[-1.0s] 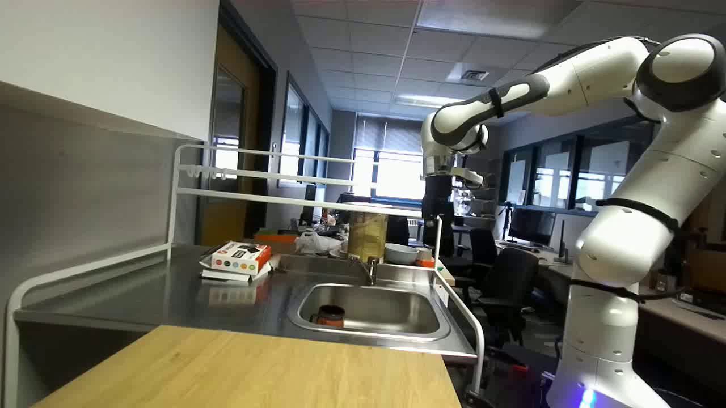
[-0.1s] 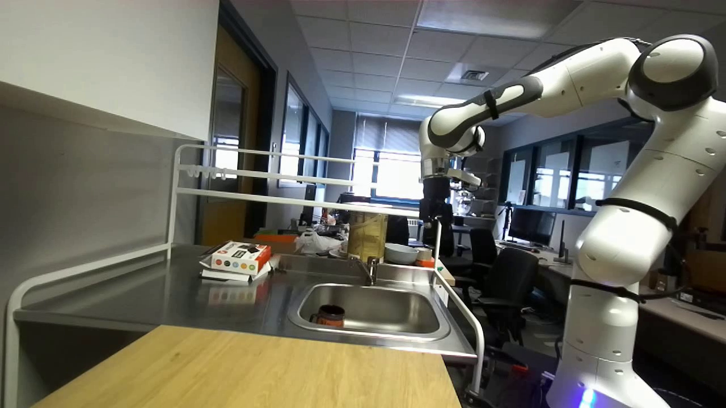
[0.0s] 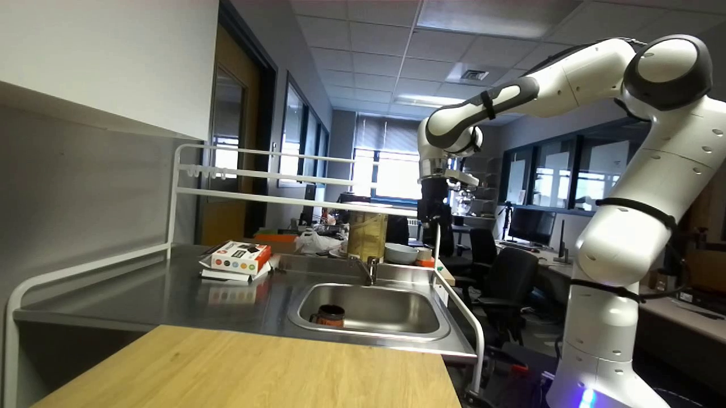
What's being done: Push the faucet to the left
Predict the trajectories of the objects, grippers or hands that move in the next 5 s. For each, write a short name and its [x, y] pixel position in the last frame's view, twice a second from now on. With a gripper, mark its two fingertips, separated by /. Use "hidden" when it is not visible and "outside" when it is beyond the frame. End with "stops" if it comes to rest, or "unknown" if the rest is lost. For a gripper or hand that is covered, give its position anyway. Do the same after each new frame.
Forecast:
gripper: [443, 238]/[428, 237] [414, 240]/[392, 236] [383, 245]/[357, 240] [365, 257]/[340, 254] [358, 263]/[341, 261] [356, 264]/[347, 263] [355, 265]/[346, 265] [354, 264]/[345, 265] [352, 263]/[343, 264] [354, 262]/[337, 264] [353, 255]/[328, 257]

